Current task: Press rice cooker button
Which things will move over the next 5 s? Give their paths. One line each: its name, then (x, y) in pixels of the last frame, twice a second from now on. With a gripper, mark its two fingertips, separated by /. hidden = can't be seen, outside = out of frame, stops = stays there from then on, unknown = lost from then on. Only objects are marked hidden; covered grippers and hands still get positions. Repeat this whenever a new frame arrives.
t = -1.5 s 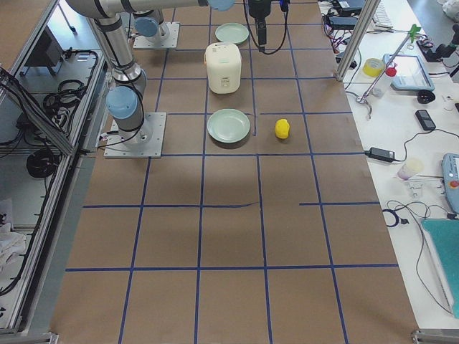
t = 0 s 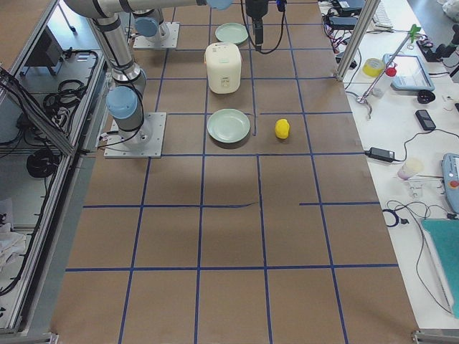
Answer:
cream rice cooker: (223, 67) (223, 67) (223, 67) (223, 67) (223, 67) (223, 67) (223, 67) (223, 67) (223, 65) (223, 61) (223, 57)
black robot gripper: (257, 49)/(260, 49) (246, 45)/(248, 45) (235, 49)/(237, 49) (228, 53)/(230, 53) (225, 56)/(227, 56) (222, 59)/(224, 59) (222, 59)/(224, 59) (223, 58)/(225, 58) (229, 54)/(231, 54) (242, 47)/(245, 47) (252, 49)/(254, 49)

